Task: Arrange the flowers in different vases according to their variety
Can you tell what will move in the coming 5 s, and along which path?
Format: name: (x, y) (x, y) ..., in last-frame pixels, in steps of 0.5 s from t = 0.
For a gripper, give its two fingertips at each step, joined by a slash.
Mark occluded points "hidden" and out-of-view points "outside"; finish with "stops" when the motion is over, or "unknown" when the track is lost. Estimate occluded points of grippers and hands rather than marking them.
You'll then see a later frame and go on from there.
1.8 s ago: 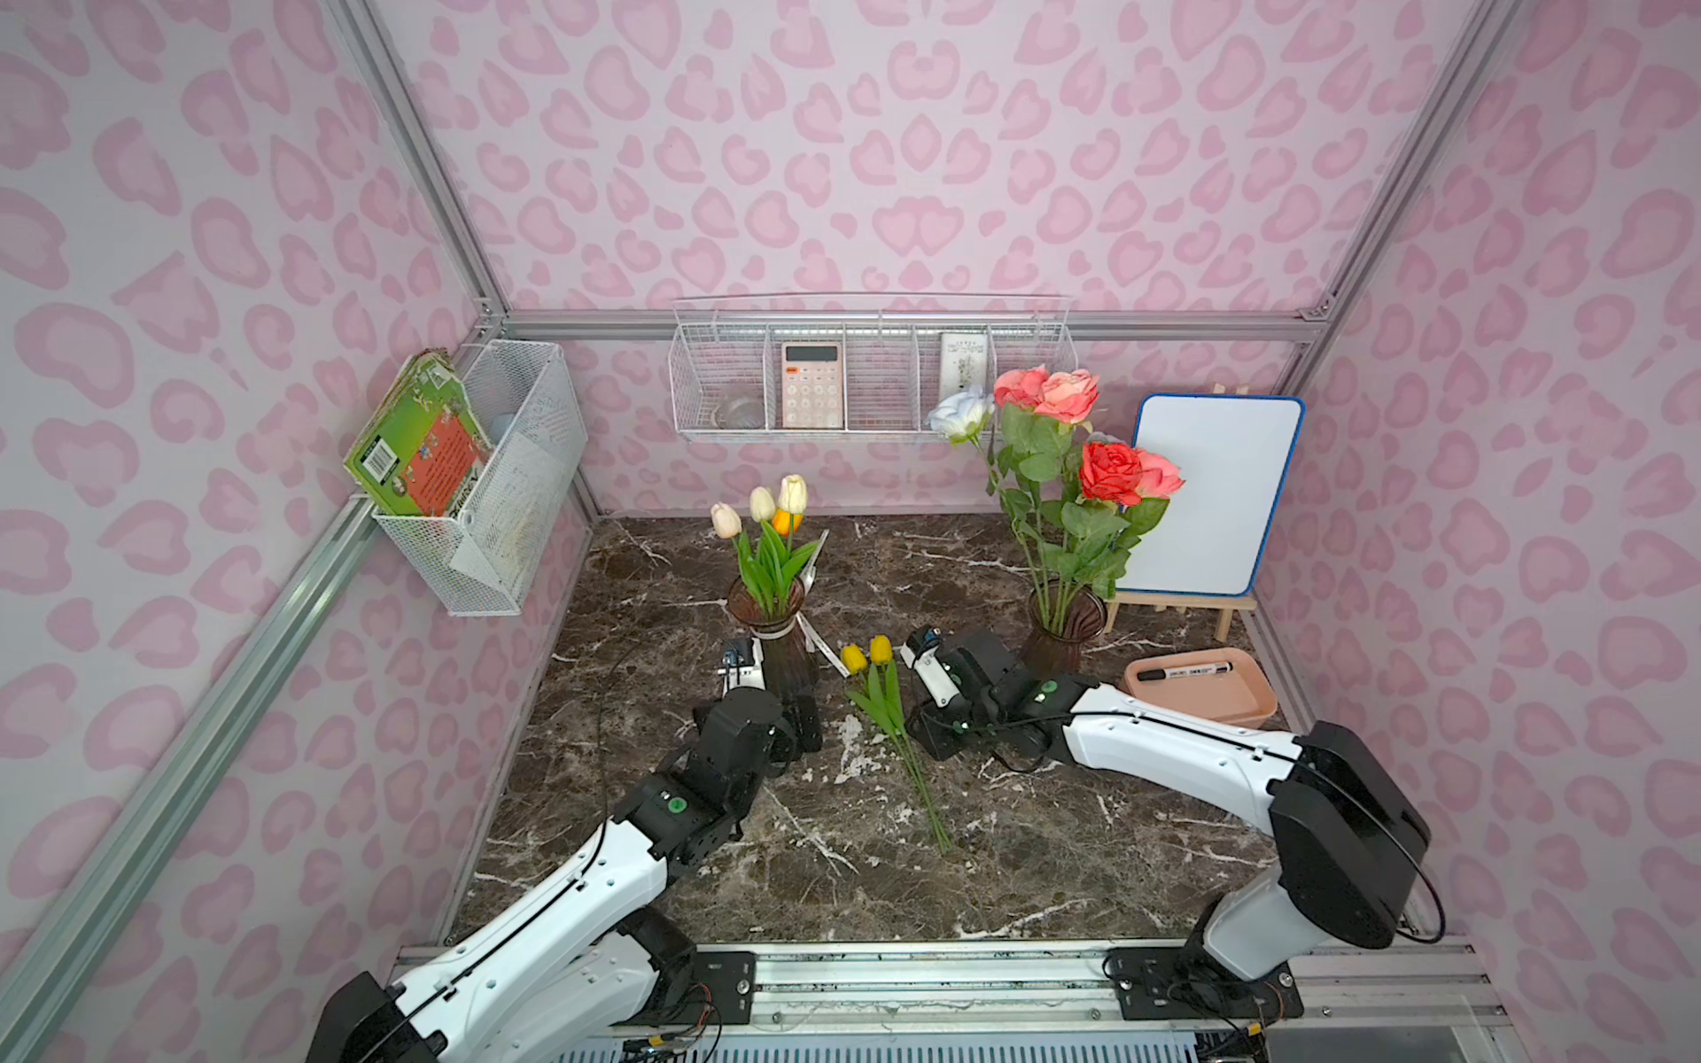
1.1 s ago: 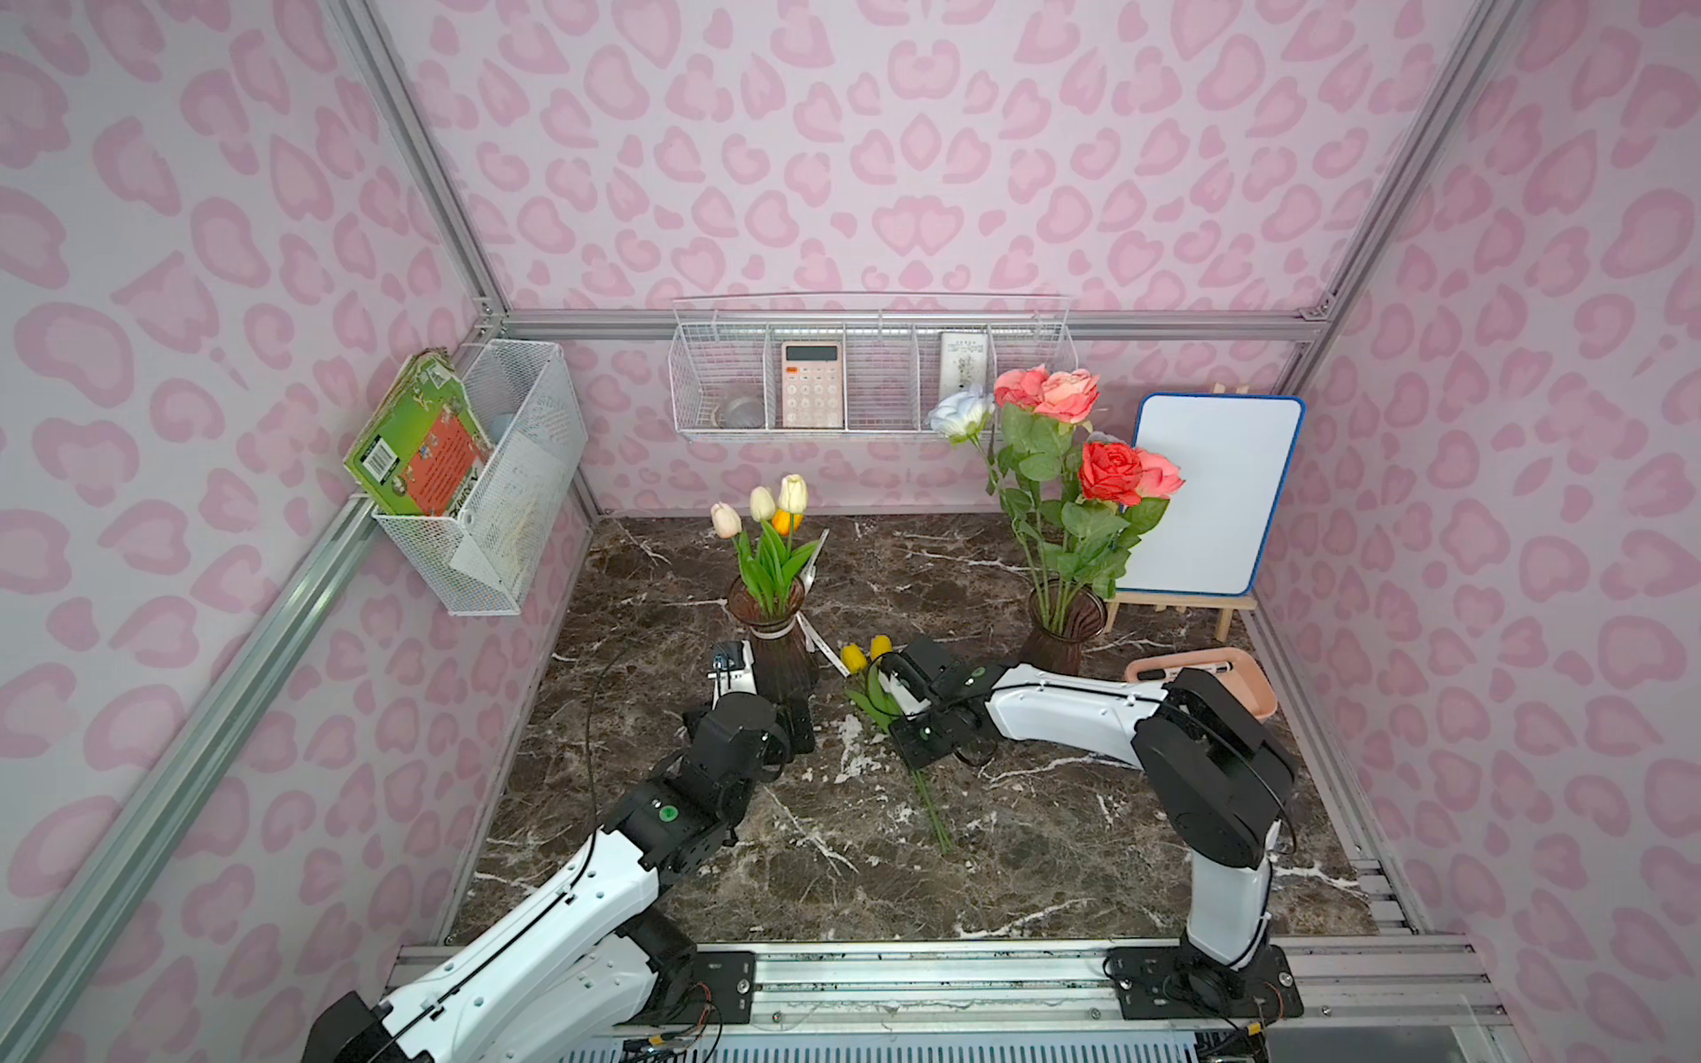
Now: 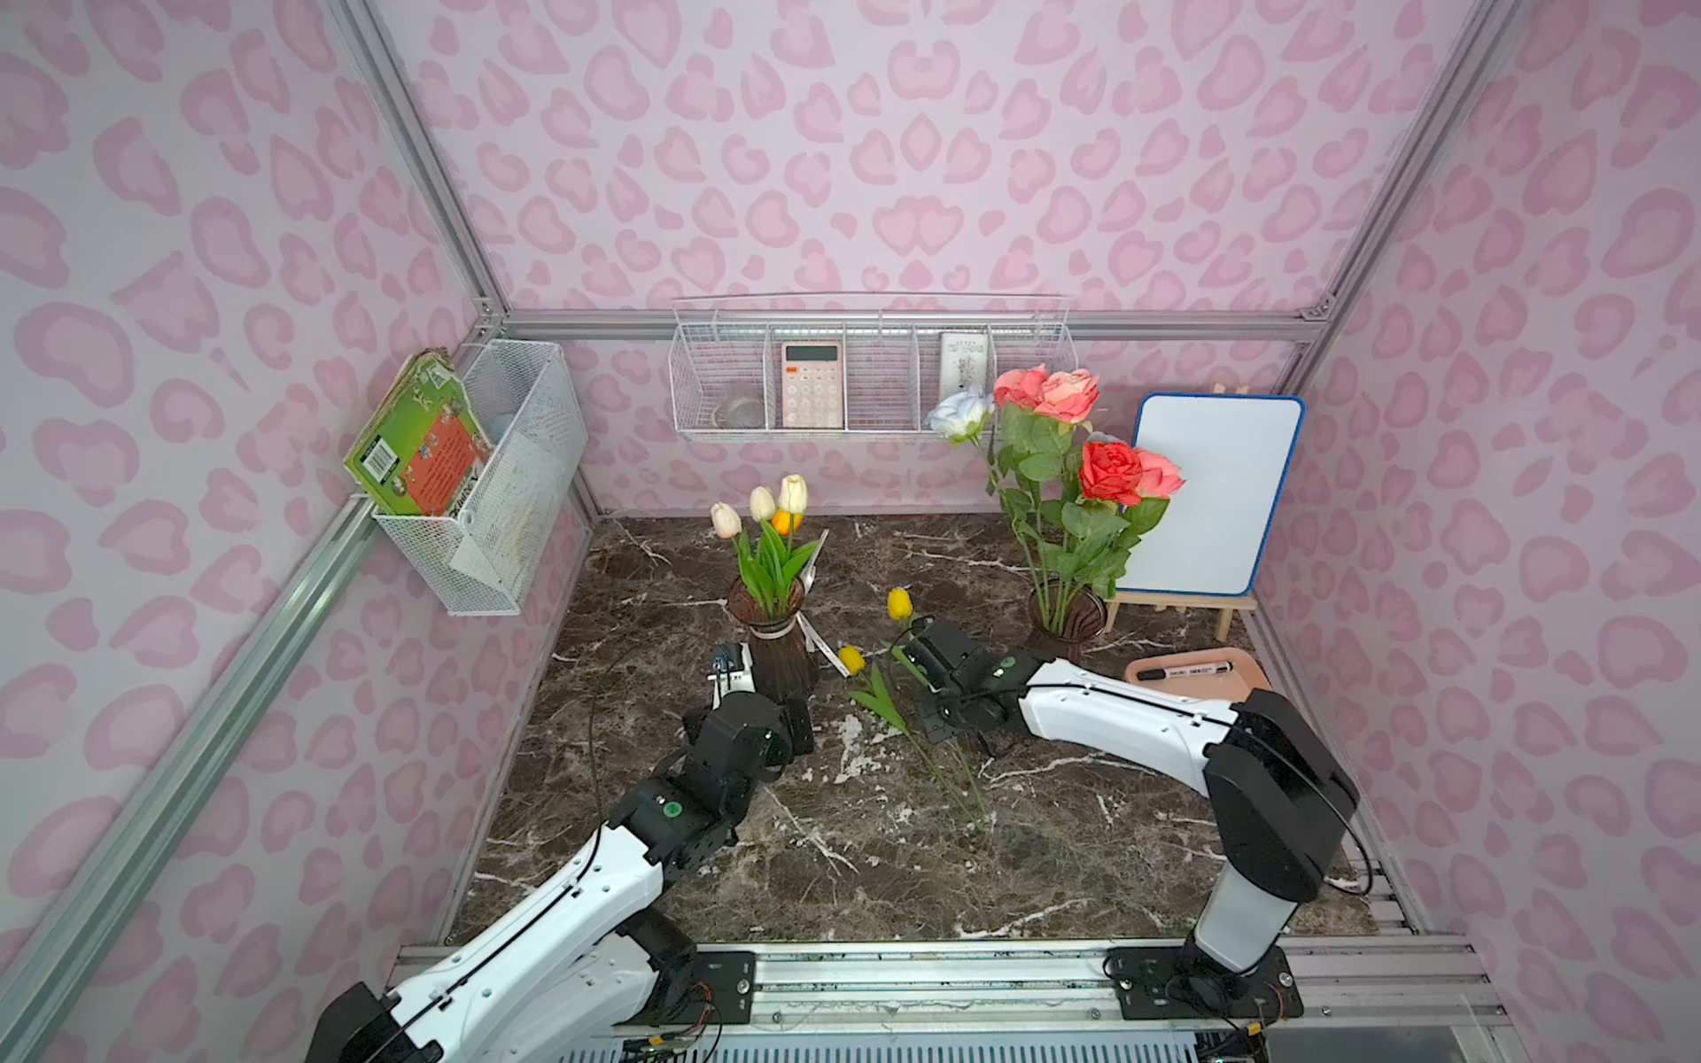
yellow tulip: (920, 680) (899, 587) (872, 496) (829, 420) (788, 451) (754, 486) (753, 537) (752, 587) stops
robot's left gripper: (728, 703)/(800, 694) (724, 706)/(795, 694) (708, 711)/(779, 694) (691, 721)/(761, 698) (679, 725)/(748, 699) (677, 725)/(745, 699) (679, 724)/(748, 700) (689, 720)/(759, 699) (728, 712)/(797, 700) (811, 748)/(876, 748) (882, 767)/(945, 762)
robot's right gripper: (936, 707)/(938, 706) (917, 627)/(919, 626) (870, 549)/(872, 548) (819, 482)/(821, 481) (762, 476)/(763, 474) (760, 519)/(762, 518) (763, 518)/(787, 496) (807, 552)/(836, 528) (883, 644)/(913, 624) (978, 695)/(1012, 683) (1075, 692)/(1112, 690)

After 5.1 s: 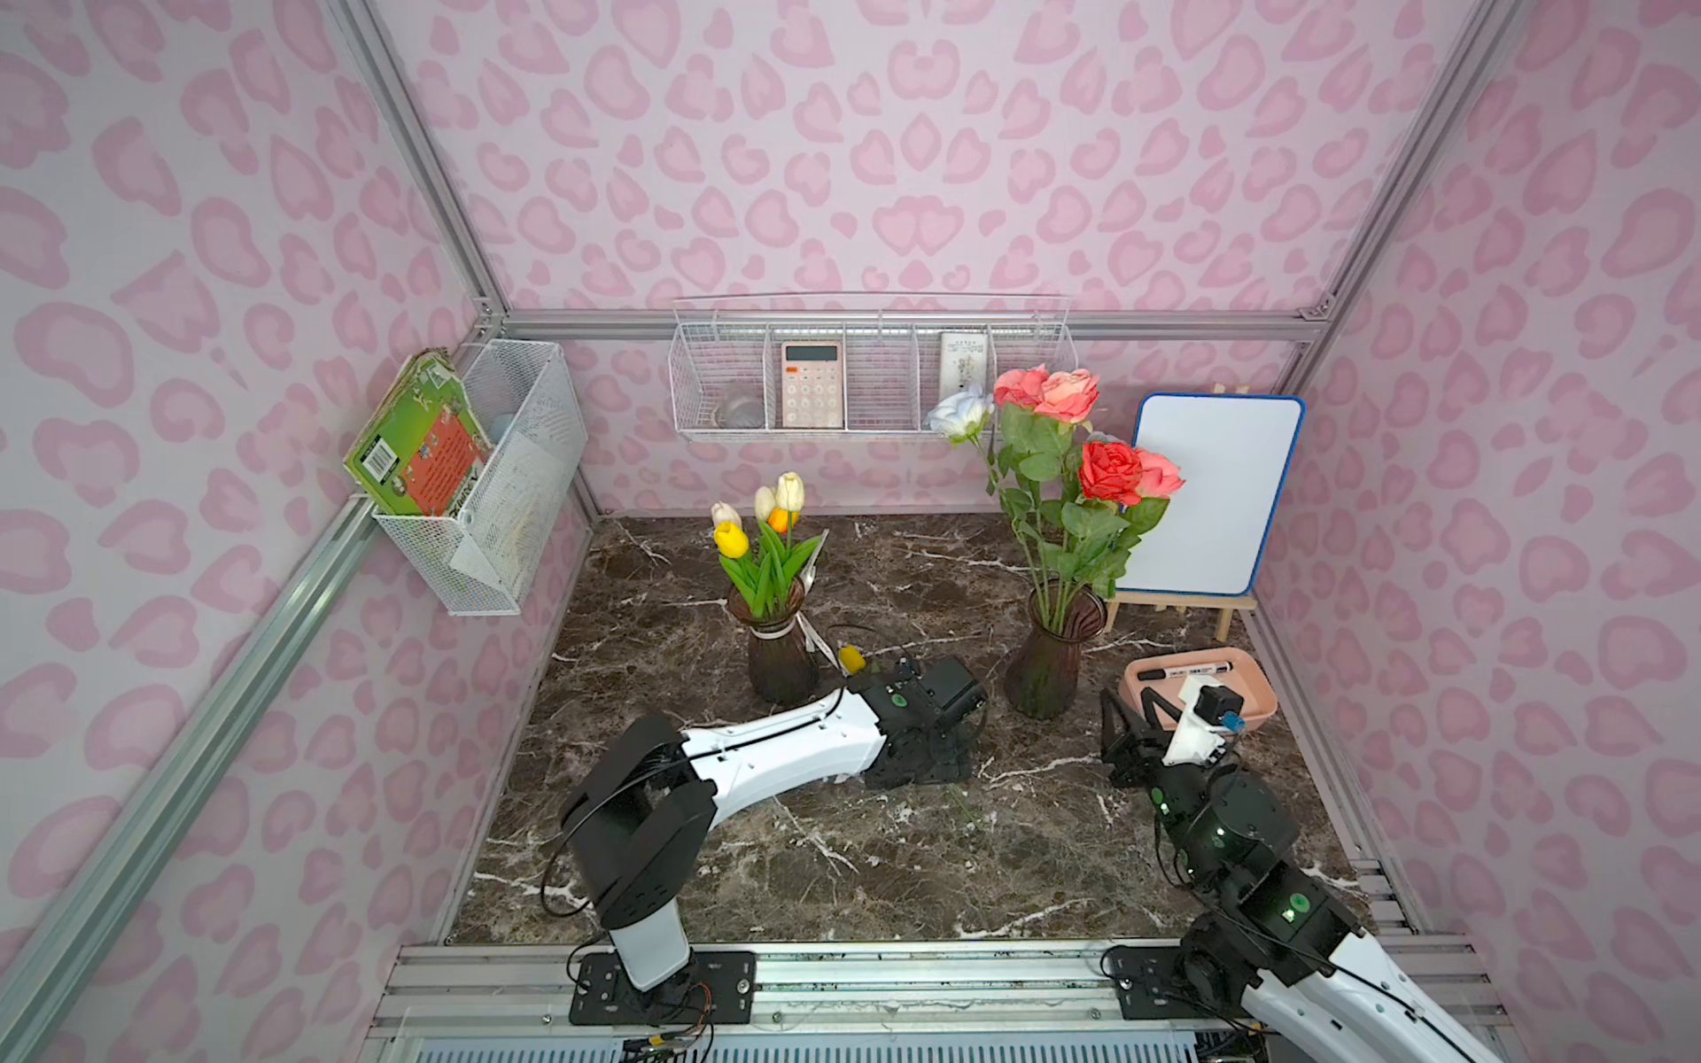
yellow tulip: (888, 715) (888, 715) (889, 715) (897, 718) (908, 691) (894, 595) (848, 476) (813, 449) (779, 503) (766, 561) (768, 587)
robot's left gripper: (895, 770)/(956, 765) (908, 766)/(957, 756) (902, 766)/(941, 756) (918, 755)/(920, 754) (914, 736)/(918, 735) (891, 659)/(895, 659) (836, 538)/(840, 540) (799, 495)/(803, 496) (778, 535)/(781, 536) (748, 579)/(800, 582) (740, 665)/(809, 669)
robot's right gripper: (1102, 692)/(1139, 692) (1110, 705)/(1146, 705) (1110, 707)/(1146, 708) (1110, 706)/(1146, 707) (1113, 701)/(1149, 703) (1102, 705)/(1136, 705) (1086, 707)/(1124, 700) (1074, 707)/(1112, 699) (1058, 707)/(1094, 698) (1021, 700)/(1058, 685) (1006, 698)/(1054, 668)

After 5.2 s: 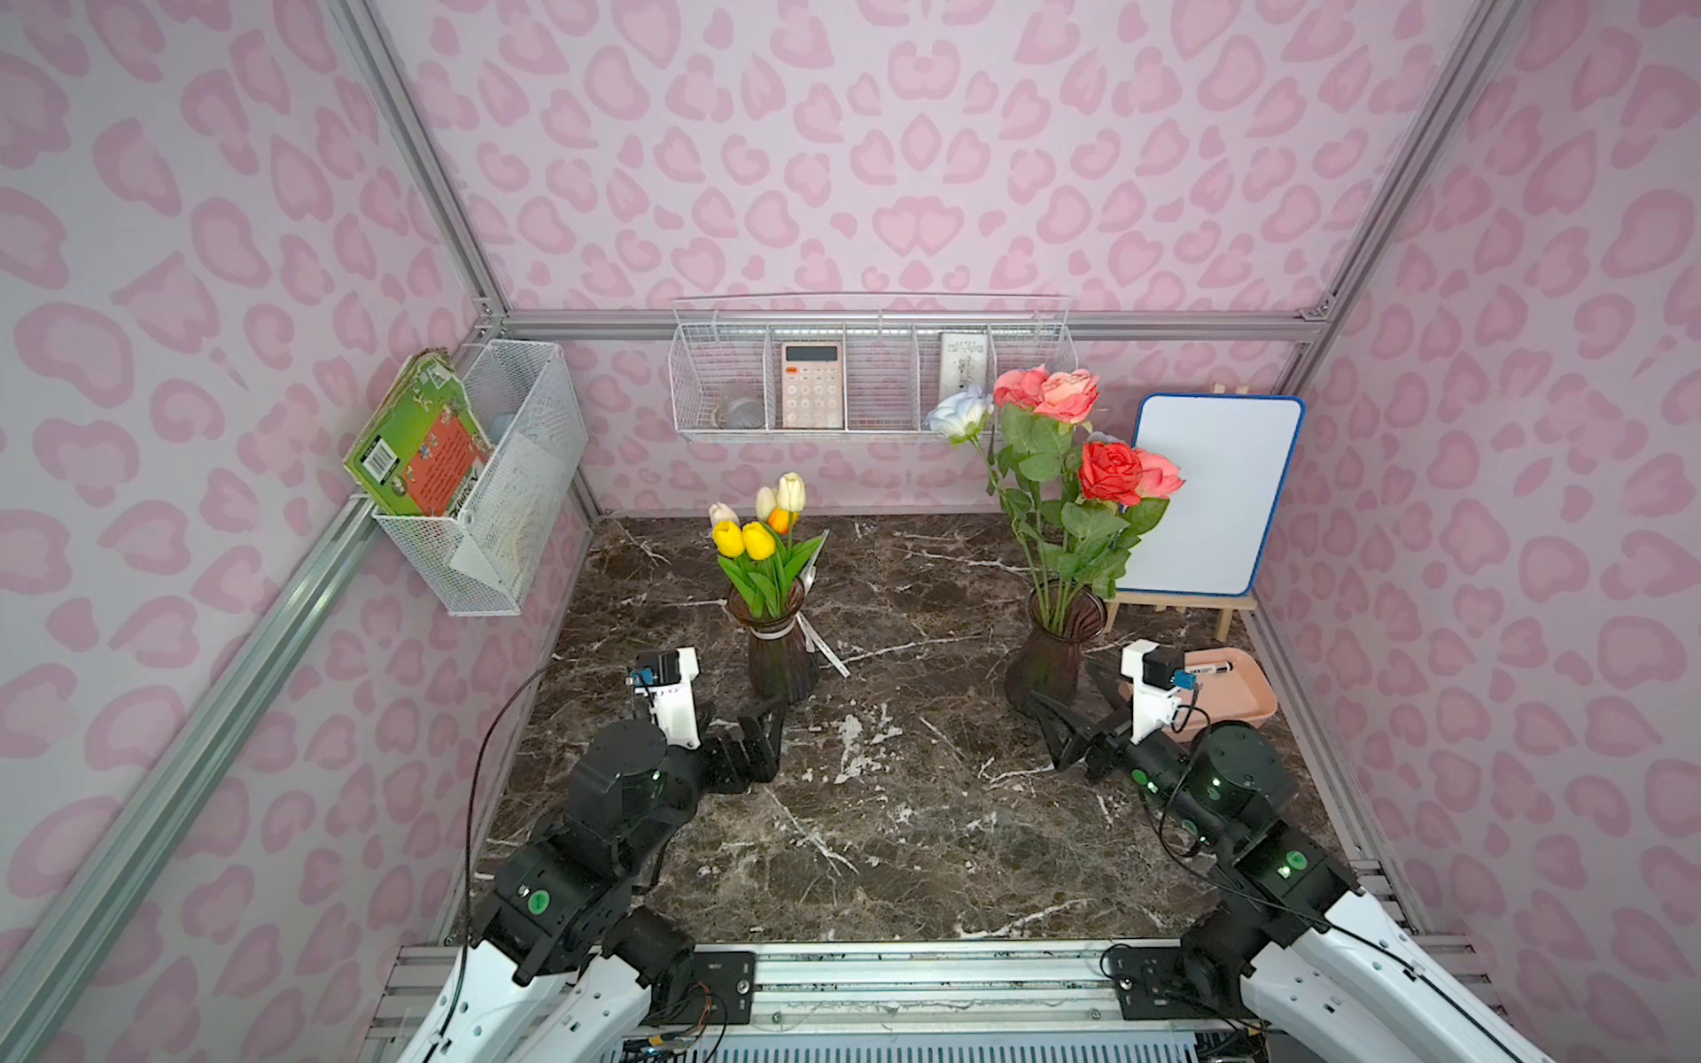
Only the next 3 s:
robot's left gripper: (716, 704)/(785, 702) (672, 723)/(747, 707) (616, 711)/(687, 682) (628, 698)/(693, 676) (672, 654)/(737, 652) (694, 657)/(755, 666) (694, 651)/(755, 660)
robot's right gripper: (1029, 695)/(1084, 666) (1081, 677)/(1151, 669) (1165, 664)/(1235, 680) (1161, 664)/(1232, 679) (1134, 659)/(1208, 663) (1133, 634)/(1204, 637) (1126, 645)/(1196, 646)

